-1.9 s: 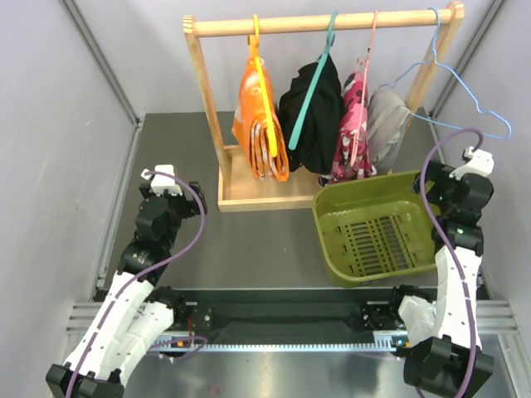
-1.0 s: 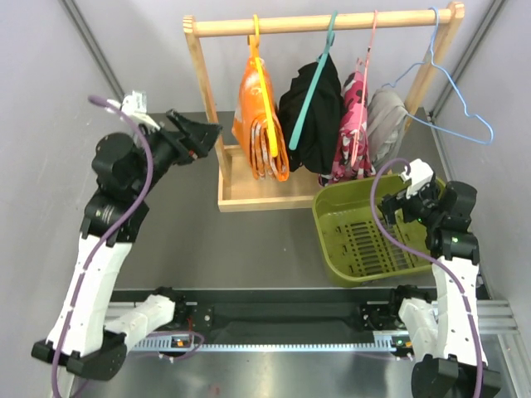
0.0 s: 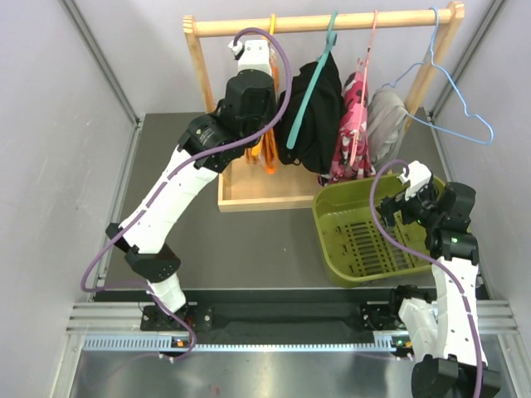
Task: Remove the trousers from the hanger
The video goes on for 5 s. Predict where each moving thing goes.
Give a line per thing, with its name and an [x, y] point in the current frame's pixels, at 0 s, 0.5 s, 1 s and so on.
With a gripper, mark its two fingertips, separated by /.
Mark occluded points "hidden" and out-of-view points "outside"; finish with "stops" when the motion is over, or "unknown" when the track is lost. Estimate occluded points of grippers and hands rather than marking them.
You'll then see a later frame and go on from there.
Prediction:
orange tie-dye trousers: [265, 118] [259, 112] [254, 121] [246, 145] [233, 172] [218, 192] [225, 197] [219, 193] [218, 192] [237, 201] [301, 207]
yellow plastic hanger: [267, 85] [254, 78] [240, 88] [227, 116] [212, 146] [203, 165] [205, 166] [202, 162] [197, 162] [210, 172] [204, 185]
black trousers: [311, 118] [309, 119] [309, 121] [309, 122] [304, 121] [303, 122] stops
teal plastic hanger: [315, 80] [316, 81] [319, 82] [320, 82] [317, 81] [317, 81] [317, 81] [317, 81] [317, 81] [317, 81] [328, 83]
robot's left gripper: [265, 97]/[267, 97] [256, 92]/[259, 92] [248, 99]/[251, 99] [225, 136]/[228, 136] [213, 166]/[216, 166] [212, 176]/[214, 176] [217, 177]/[218, 176] [213, 174]/[215, 174] [205, 173]/[207, 172] [209, 189]/[211, 189] [198, 203]/[201, 203]
robot's right gripper: [377, 205]/[403, 189] [377, 205]/[403, 189] [372, 210]/[397, 192] [359, 224]/[373, 195] [327, 247]/[324, 212] [248, 241]/[245, 202] [206, 228]/[217, 192] [206, 212]/[216, 189] [215, 200]/[215, 199] [256, 188]/[256, 188] [319, 175]/[319, 175]

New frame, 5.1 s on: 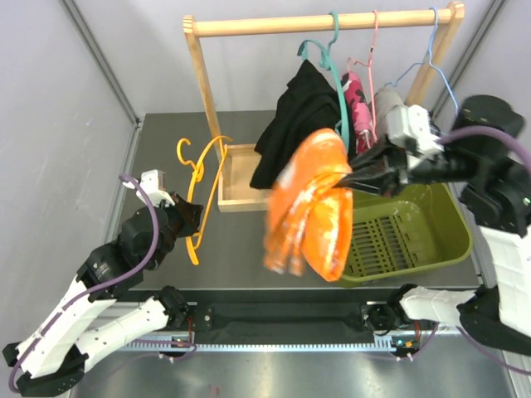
orange tie-dye trousers: [312, 207] [328, 232] [350, 254] [351, 243] [349, 225] [354, 221] [364, 220] [370, 220] [376, 220] stops
yellow plastic hanger: [202, 187] [199, 189] [199, 188] [198, 187] [197, 190] [196, 191] [196, 191] [203, 185] [218, 178] [227, 162] [233, 116]
blue wire hanger: [433, 92] [422, 91] [433, 92] stops
robot's left gripper: [198, 205]/[201, 204] [195, 208]/[198, 208] [194, 209]/[196, 209] [193, 211]/[196, 211] [193, 214]/[196, 214] [192, 215]/[194, 216] [192, 215]/[194, 216] [196, 210]/[199, 211] [210, 202]/[212, 203] [219, 189]/[222, 189] [234, 133]/[237, 133]
robot's right gripper: [329, 178]/[329, 177] [344, 197]/[344, 196] [367, 224]/[367, 223] [381, 203]/[381, 203] [397, 194]/[398, 194] [421, 194]/[421, 194] [437, 196]/[437, 196] [428, 212]/[439, 208] [409, 229]/[438, 209] [380, 230]/[404, 204] [361, 235]/[380, 209]

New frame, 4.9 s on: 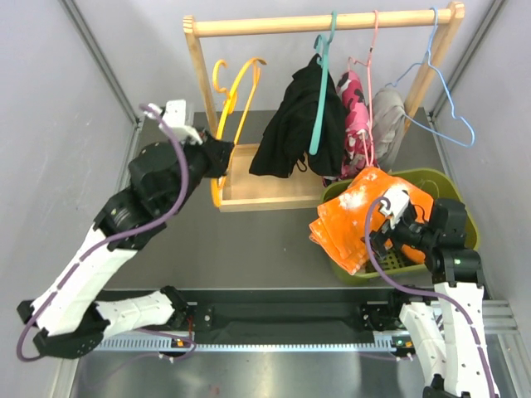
yellow plastic hanger: [232, 121] [231, 95] [213, 75] [216, 78] [223, 85] [227, 85] [221, 85] [215, 84] [211, 83] stops
black trousers: [303, 124] [303, 124] [303, 124] [303, 124] [303, 124] [303, 124] [303, 124] [303, 124] [303, 123] [302, 116] [298, 112]
teal plastic hanger: [321, 83] [321, 83] [321, 83] [321, 83] [321, 83] [321, 83] [321, 83] [321, 83] [319, 82] [309, 74] [295, 73]
robot's left gripper: [229, 142]/[232, 142] [230, 110]/[233, 109] [221, 91]/[224, 90] [218, 98]/[229, 94] [195, 101]/[225, 94] [168, 108]/[198, 102] [229, 113]/[252, 115] [292, 103]/[321, 111] [302, 100]/[325, 107] [305, 92]/[308, 93] [291, 86]/[295, 87]

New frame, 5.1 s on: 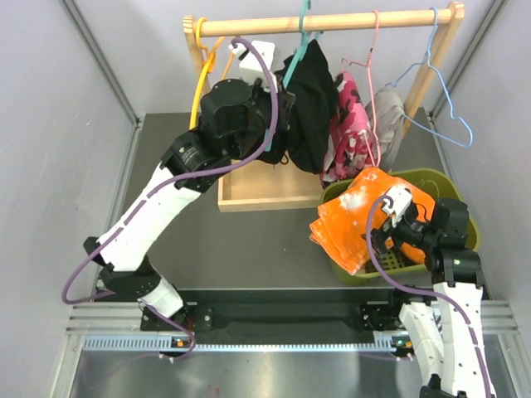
black trousers: [297, 111] [274, 137] [263, 166] [272, 176] [277, 177] [272, 176] [278, 174] [301, 161] [338, 172] [374, 207] [377, 201]
teal plastic hanger: [290, 73] [256, 98] [254, 131] [260, 139] [270, 138] [271, 140] [268, 141] [262, 144] [257, 147] stops
pink camouflage trousers: [348, 130] [345, 130] [345, 130] [345, 130] [345, 130] [345, 130] [345, 130] [345, 130] [345, 130] [343, 128] [334, 122]
robot's left gripper: [288, 94]/[291, 95] [249, 125]/[253, 125] [248, 153]/[251, 154] [255, 158]/[258, 159] [267, 154]/[270, 155] [270, 156]/[273, 156] [266, 158]/[269, 158] [261, 163]/[263, 163] [251, 167]/[254, 167] [249, 167]/[252, 167] [247, 165]/[250, 166]
robot's right gripper: [362, 232]/[382, 207] [362, 239]/[379, 212] [367, 242]/[375, 208] [329, 234]/[328, 199] [273, 190]/[284, 156] [269, 178]/[285, 155] [284, 163]/[284, 163] [308, 136]/[308, 136] [368, 139]/[368, 139] [401, 168]/[401, 168] [419, 189]/[419, 189]

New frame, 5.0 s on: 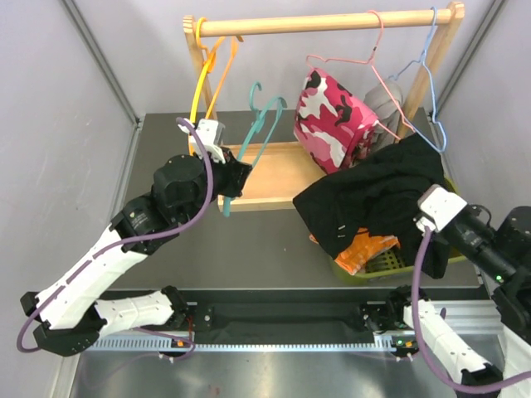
orange tie-dye trousers: [377, 220] [378, 228] stops
black trousers: [377, 201] [376, 211] [378, 220] [381, 220] stops
teal plastic hanger: [253, 147] [250, 141] [248, 127] [246, 99] [228, 79] [225, 83] stops
pink camouflage trousers: [334, 122] [340, 129] stops
pink wire hanger: [368, 87] [367, 90] [354, 91] [353, 91] [357, 91] stops
blue wire hanger: [421, 90] [427, 91] [440, 91] [442, 91] [438, 92] stops
robot's left gripper: [247, 165]/[250, 165] [245, 162]/[248, 163] [244, 150]/[247, 151] [246, 118]/[249, 118] [227, 97]/[230, 97] [216, 104]/[232, 102] [191, 108]/[220, 105] [197, 125]/[224, 129] [229, 130]/[252, 136] [285, 135]/[312, 146] [336, 116]/[368, 126]
robot's right gripper: [418, 191]/[418, 191] [397, 212]/[397, 212] [372, 236]/[376, 227] [362, 244]/[377, 217] [362, 243]/[378, 216] stops

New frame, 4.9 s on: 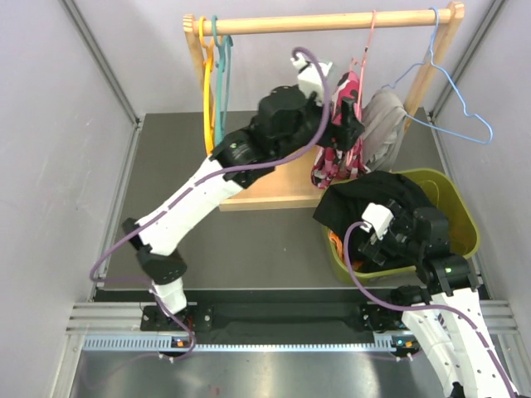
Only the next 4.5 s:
pink camouflage trousers: [340, 132] [350, 126] [342, 126] [322, 120] [312, 122] [300, 129] [296, 133] [294, 135] [294, 138] [318, 140]
pink wire hanger: [358, 91] [361, 88] [349, 87] [320, 79] [300, 83] [284, 91] [277, 97] [273, 102] [269, 107] [277, 117]
blue wire hanger: [437, 92] [430, 92] [434, 92] [442, 91] [423, 91] stops
robot's left gripper: [331, 115]/[363, 126] [350, 114]/[350, 114] [331, 109]/[332, 109] [308, 103]/[308, 103] [290, 110]/[290, 110] [276, 119]/[276, 119] [270, 127]/[270, 127] [267, 131]/[268, 131] [262, 137]/[262, 137] [265, 143]/[265, 143]
robot's right gripper: [364, 241]/[381, 215] [364, 242]/[381, 215] [364, 242]/[381, 215] [367, 231]/[385, 203] [369, 229]/[386, 196] [344, 222]/[351, 186] [294, 192]/[303, 156] [282, 151]/[305, 125] [295, 133]/[295, 132] [336, 102]/[336, 101]

